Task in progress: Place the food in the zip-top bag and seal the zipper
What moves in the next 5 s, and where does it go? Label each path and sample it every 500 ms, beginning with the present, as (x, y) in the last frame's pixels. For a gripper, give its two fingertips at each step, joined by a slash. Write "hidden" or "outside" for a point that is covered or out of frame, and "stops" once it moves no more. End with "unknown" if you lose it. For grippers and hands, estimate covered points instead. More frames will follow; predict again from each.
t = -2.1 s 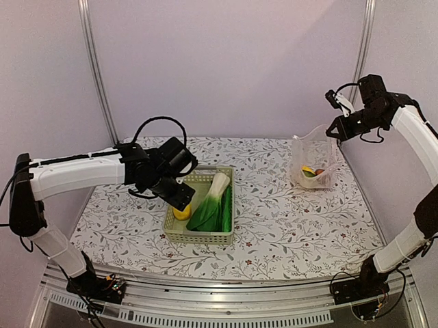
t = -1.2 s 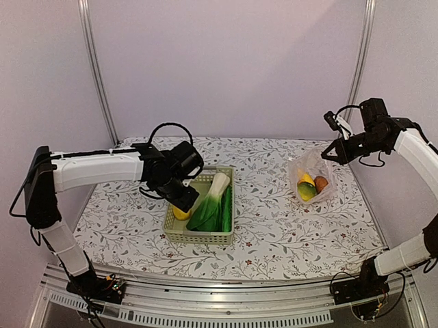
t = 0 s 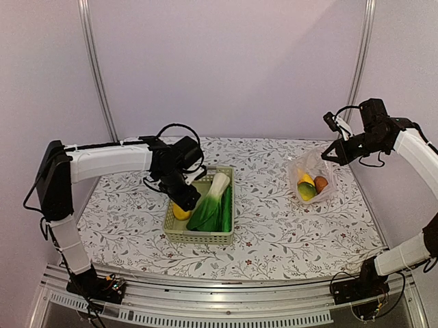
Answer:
clear zip-top bag: (312, 176) (312, 176) (312, 177) (311, 178) (311, 178) (307, 180) (295, 185) (282, 191) (280, 195) stops
yellow lemon: (182, 211) (182, 211) (181, 211) (181, 210) (183, 203) (193, 175) (219, 146) (256, 143) (295, 170) (295, 179) (288, 192)
yellow-green mango: (307, 188) (307, 188) (306, 189) (306, 189) (306, 190) (303, 190) (291, 195) (270, 204) (265, 207) (266, 208) hidden
brown potato: (320, 184) (320, 184) (320, 184) (320, 184) (320, 184) (316, 186) (303, 192) (286, 201) (281, 205) stops
orange-yellow corn cob: (302, 176) (302, 176) (301, 175) (300, 175) (300, 175) (298, 176) (283, 182) (256, 196) (249, 201) (250, 203) (252, 202)
robot's left gripper: (178, 196)/(193, 208) (178, 195)/(191, 208) (178, 200)/(190, 213) (178, 200)/(190, 215) (182, 199)/(191, 210) (185, 168)/(196, 177) (206, 137)/(218, 145) (241, 135)/(252, 145) (288, 160)/(297, 173) (288, 171)/(297, 184) (284, 161)/(301, 186)
robot's right gripper: (323, 157)/(323, 156) (323, 157)/(323, 156) (323, 159)/(323, 159) (322, 160)/(322, 160) (322, 161)/(322, 161) (319, 162)/(319, 162) (299, 165)/(299, 165) (292, 159)/(292, 159) (291, 166)/(291, 165) stops

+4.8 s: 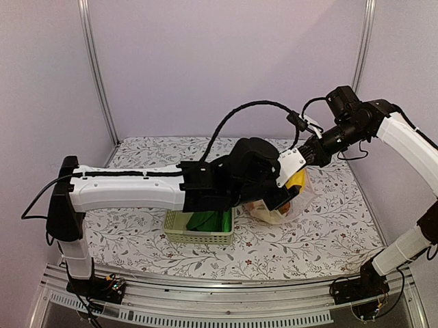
clear zip-top bag: (281, 195) (278, 193) (279, 194) (281, 194) (285, 186) (294, 178) (305, 173) (305, 175) stops
yellow lemon: (294, 182) (279, 212) hidden hidden hidden hidden (305, 191) (303, 194) (303, 196) stops
bok choy: (209, 206) (209, 206) (209, 206) (209, 206) (209, 206) (209, 206) (209, 206) (209, 206) (209, 206) (209, 206) (199, 202)
brown potato: (283, 206) hidden hidden hidden hidden hidden hidden hidden (313, 187) stops
orange-yellow corn cob: (251, 203) (255, 201) hidden hidden hidden hidden (298, 173) (296, 176) (295, 176) stops
robot's left gripper: (287, 169)/(299, 188) (297, 160)/(311, 188) (297, 204)/(301, 225) (292, 207)/(292, 207) (289, 190)/(289, 190) (284, 153)/(295, 183) (227, 156)/(247, 169) (200, 183)/(219, 188) (210, 188)/(222, 191) (210, 191)/(222, 194) (203, 186)/(207, 187)
robot's right gripper: (292, 163)/(292, 163) (292, 159)/(292, 159) (294, 161)/(294, 161) (294, 162)/(295, 162) (296, 165)/(298, 163) (321, 121)/(321, 121) (314, 153)/(314, 153) (313, 154)/(313, 154) stops

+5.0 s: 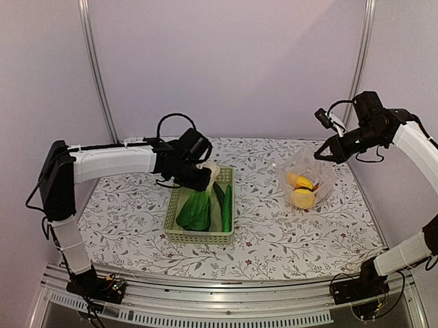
clear zip-top bag: (306, 177) (307, 178) (307, 178) (307, 179) (308, 181) (308, 181) (308, 181) (307, 183) (302, 192) (297, 202) (296, 204)
yellow lemon: (302, 198) (302, 199) (302, 199) (302, 200) (303, 201) (303, 202) (303, 202) (303, 203) (296, 215) (291, 228) (294, 228)
dark green cucumber: (221, 204) (221, 204) (214, 206) (213, 206) (213, 207) (213, 207) (212, 202) (210, 169) (237, 141) (273, 125) (313, 145)
yellow-green mango: (304, 184) (304, 184) (304, 185) (304, 186) (304, 187) (304, 187) (304, 187) (303, 188) (291, 202) (277, 217) (278, 218)
brown potato: (313, 188) (313, 189) (313, 189) (313, 190) (314, 191) (314, 191) (314, 191) (314, 192) (306, 203) (297, 214) (296, 211)
orange-yellow corn cob: (292, 178) (292, 179) (292, 180) (292, 180) (292, 182) (292, 182) (292, 182) (291, 183) (278, 198) (264, 214) (264, 214)
robot's left gripper: (201, 184)/(205, 185) (188, 188)/(199, 190) (202, 179)/(214, 180) (214, 188)/(223, 189) (212, 192)/(221, 192) (212, 194)/(222, 194) (214, 191)/(218, 191) (211, 150)/(214, 150) (232, 112)/(236, 112) (277, 101)/(281, 104) (320, 129)/(323, 134)
robot's right gripper: (315, 156)/(315, 156) (316, 157)/(316, 157) (316, 157)/(316, 156) (316, 158)/(316, 158) (317, 159)/(317, 159) (317, 161)/(317, 161) (318, 161)/(318, 161) (318, 162)/(318, 162) (312, 162)/(312, 162) (309, 167)/(309, 167) (307, 168)/(307, 168)

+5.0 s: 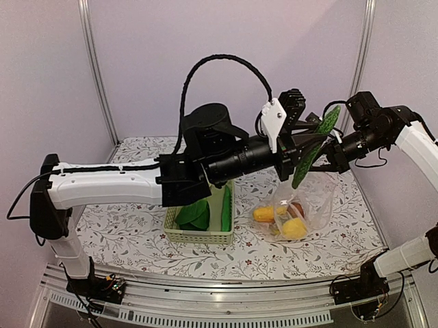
clear zip-top bag: (296, 204) (296, 204) (296, 204) (296, 204) (296, 204) (296, 203) (295, 200) (293, 194) (306, 167) (305, 174) (303, 182)
yellow lemon: (294, 228) (292, 227) (291, 226) (288, 225) (288, 225) hidden hidden (292, 216) (299, 188) (302, 191) (299, 200)
dark green cucumber: (315, 146) (332, 153) (320, 196) hidden hidden hidden hidden hidden hidden (302, 183) (299, 190)
yellow-green mango: (279, 218) (279, 217) hidden hidden hidden hidden hidden hidden hidden (300, 176) (298, 181)
brown potato: (296, 211) (295, 210) hidden hidden hidden hidden hidden hidden hidden (312, 182) (306, 186)
orange-yellow corn cob: (264, 214) (264, 213) hidden hidden (264, 213) hidden hidden hidden hidden (289, 178) (288, 181)
robot's left gripper: (322, 129)/(325, 135) (343, 132)/(347, 139) (335, 191)/(337, 197) (324, 176)/(332, 201) (340, 169)/(349, 197) (312, 218)/(315, 239) (303, 213)/(303, 217) (307, 172)/(307, 172) (282, 133)/(299, 156) (226, 174)/(243, 184) (206, 180)/(218, 180)
robot's right gripper: (307, 168)/(307, 168) (306, 169)/(306, 169) (306, 169)/(306, 169) (306, 169)/(306, 169) (306, 168)/(306, 168) (306, 168)/(306, 168) (306, 168)/(306, 168) (313, 150)/(313, 150) (320, 121)/(320, 121) (313, 163)/(313, 163) (312, 164)/(312, 164)

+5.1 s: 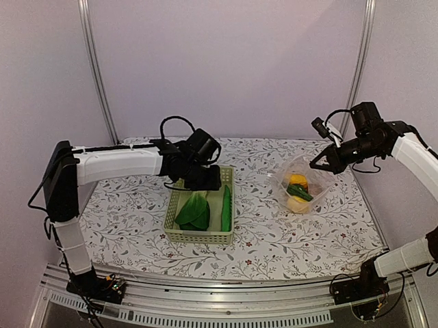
clear zip-top bag: (302, 184) (301, 185) (301, 186) (301, 186) (301, 186) (302, 187) (297, 196) (294, 203) stops
yellow lemon: (298, 203) (297, 204) (297, 204) (297, 204) (297, 204) (298, 205) (293, 218) (287, 228) stops
dark green cucumber: (298, 192) (298, 193) (298, 194) (298, 195) (298, 195) (299, 195) (291, 206) (281, 215) stops
long bright green gourd: (227, 208) (227, 208) (226, 208) (222, 208) (215, 201) (220, 164) (250, 133) (292, 135) (313, 155) (308, 184) (304, 195)
yellow-green mango: (298, 182) (297, 182) (297, 182) (296, 182) (297, 183) (298, 185) (290, 198) (279, 211) stops
brown potato: (304, 188) (303, 189) (303, 190) (302, 190) (303, 190) (306, 191) (301, 203) (295, 215) stops
orange-yellow corn cob: (288, 182) (288, 182) (288, 182) (288, 182) (288, 182) (287, 186) (276, 198) (262, 210) (262, 210) (262, 210) hidden
robot's left gripper: (208, 185)/(220, 184) (216, 186)/(226, 185) (218, 189)/(229, 189) (220, 194)/(228, 193) (217, 184)/(221, 184) (222, 133)/(225, 132) (254, 98)/(257, 100) (308, 108)/(311, 113) (328, 131)/(330, 137) (323, 177)/(324, 183) (316, 185)/(317, 191)

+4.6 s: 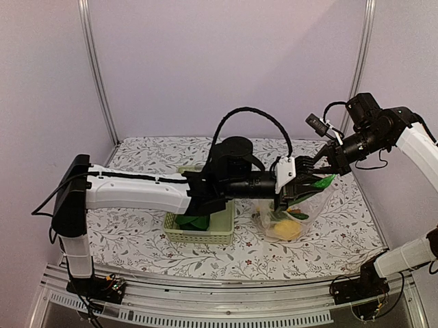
clear zip-top bag: (294, 204) (294, 203) (293, 202) (293, 200) (293, 201) (300, 173) (300, 174) (298, 185) (298, 186) stops
yellow lemon: (287, 229) (286, 228) (285, 227) (285, 226) (286, 227) (290, 198) (293, 195) (296, 201) (296, 204) (296, 207) (296, 208)
dark green cucumber: (281, 215) (280, 214) (279, 214) (279, 213) hidden hidden hidden (283, 198) (283, 201) stops
long bright green gourd: (305, 193) (303, 195) (300, 199) (294, 204) (295, 205) (302, 179) (300, 181) (294, 192) (295, 195) stops
yellow-green mango: (279, 211) (280, 211) (280, 210) (279, 208) hidden hidden hidden (285, 183) (285, 185) stops
brown potato: (295, 215) (294, 214) (293, 213) (293, 212) hidden hidden hidden (299, 187) (299, 190) stops
robot's left gripper: (321, 182)/(322, 187) (314, 181)/(314, 188) (307, 167)/(310, 192) (311, 154)/(315, 180) (303, 205)/(303, 222) (302, 161)/(302, 161) (292, 178)/(296, 197) (244, 184)/(262, 204) (183, 189)/(206, 192) (178, 186)/(192, 200) (186, 198)/(190, 215)
robot's right gripper: (306, 171)/(306, 171) (306, 171)/(306, 171) (305, 170)/(305, 170) (305, 169)/(305, 169) (307, 170)/(307, 170) (315, 135)/(315, 135) (310, 165)/(310, 165) (309, 168)/(309, 168) (310, 169)/(310, 169) stops

